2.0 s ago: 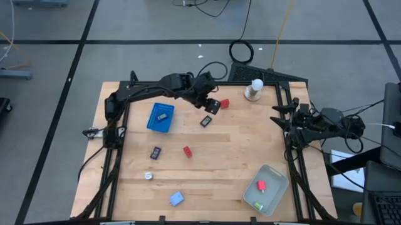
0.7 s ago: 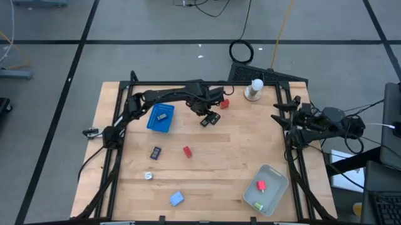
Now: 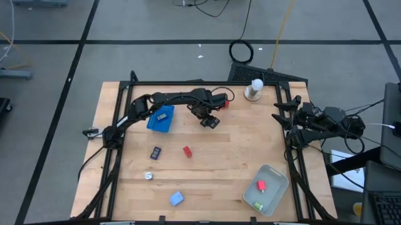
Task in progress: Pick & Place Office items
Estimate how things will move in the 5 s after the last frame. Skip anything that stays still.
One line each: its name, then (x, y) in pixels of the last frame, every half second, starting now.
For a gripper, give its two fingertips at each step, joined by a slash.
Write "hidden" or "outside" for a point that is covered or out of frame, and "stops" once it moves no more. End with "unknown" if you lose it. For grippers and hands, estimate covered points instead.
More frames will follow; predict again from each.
robot's left gripper: (197, 117)/(205, 123) (198, 119)/(206, 125) (200, 119)/(207, 126) (202, 122)/(206, 126) (202, 120)/(206, 123) (203, 109)/(208, 113) (188, 101)/(193, 105) (182, 95)/(187, 98) (173, 100)/(178, 102) (160, 111)/(165, 112) (156, 114)/(161, 114)

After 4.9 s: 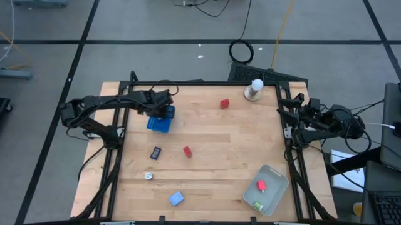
robot's left gripper: (158, 114)/(163, 114) (156, 113)/(162, 114) (154, 115)/(164, 116) (166, 108)/(173, 110) (179, 92)/(185, 94) (191, 90)/(196, 93) (206, 84)/(210, 89) (215, 89)/(218, 94) (211, 88)/(215, 94) (208, 91)/(212, 100) (210, 94)/(213, 103)

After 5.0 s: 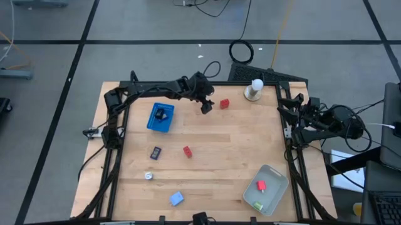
robot's left gripper: (210, 94)/(213, 103) (211, 93)/(214, 102) (215, 92)/(219, 101) (219, 88)/(222, 97) (225, 91)/(229, 101) (228, 89)/(232, 99) (226, 92)/(230, 101) (223, 94)/(226, 103) stops

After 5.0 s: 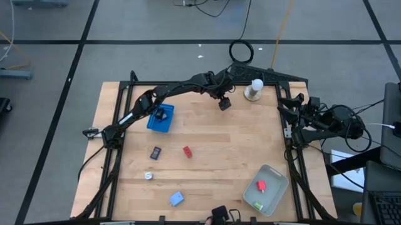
red block-shaped item: hidden hidden (224, 104) (224, 104) (224, 104) hidden hidden hidden (241, 108) (251, 124) (256, 117)
robot's left gripper: (222, 93)/(227, 101) (222, 93)/(227, 101) (225, 98)/(228, 107) (224, 97)/(227, 106) (225, 100)/(226, 104) (226, 99)/(227, 103) (229, 95)/(230, 100) (231, 91)/(233, 95) (240, 103)/(242, 108) (252, 119)/(252, 125) (260, 107)/(262, 112)

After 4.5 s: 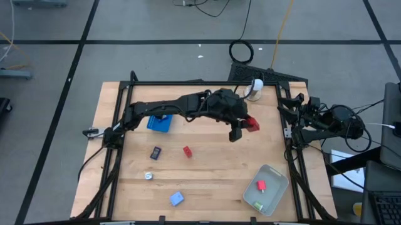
red block-shaped item: (251, 124) (256, 117) (260, 111) (264, 106) (264, 107) (264, 109) (265, 109) (265, 109) (267, 122) (269, 142) (270, 160)
robot's left gripper: (252, 119)/(252, 125) (260, 107)/(262, 112) (262, 100)/(263, 105) (263, 100)/(264, 104) (263, 100)/(264, 105) (262, 103)/(263, 108) (262, 100)/(263, 108) (263, 95)/(266, 108) (256, 82)/(258, 96) (247, 74)/(252, 88) (246, 72)/(252, 85)
robot's right gripper: (278, 107)/(279, 99) (274, 110)/(274, 103) (270, 115)/(267, 107) (270, 114)/(267, 106) (262, 115)/(260, 107) (262, 112)/(261, 107) (262, 112)/(261, 108) (263, 112)/(262, 108) (265, 113)/(264, 108) (267, 144)/(263, 139) (274, 165)/(268, 161)

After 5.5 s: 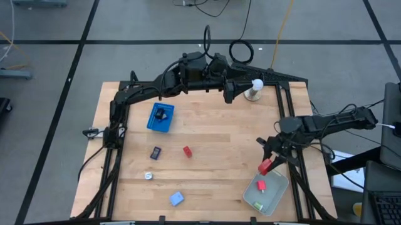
red block-shaped item: (266, 167) (268, 174) (269, 179) (268, 180) (269, 186) (270, 191) stops
robot's left gripper: (246, 72)/(252, 85) (246, 72)/(252, 85) (245, 73)/(252, 86) (245, 73)/(252, 86) (245, 75)/(251, 88) (246, 79)/(251, 91) (223, 76)/(229, 88) (202, 67)/(209, 83) (201, 71)/(207, 87) (216, 90)/(222, 106) (224, 99)/(230, 115)
robot's right gripper: (268, 171)/(263, 167) (270, 175)/(266, 172) (271, 184)/(267, 181) (271, 185)/(266, 181) (268, 184)/(262, 180) (271, 184)/(263, 179) (265, 174)/(258, 168) (247, 135)/(245, 127) (260, 109)/(261, 102) (255, 111)/(256, 105) (253, 114)/(254, 108)

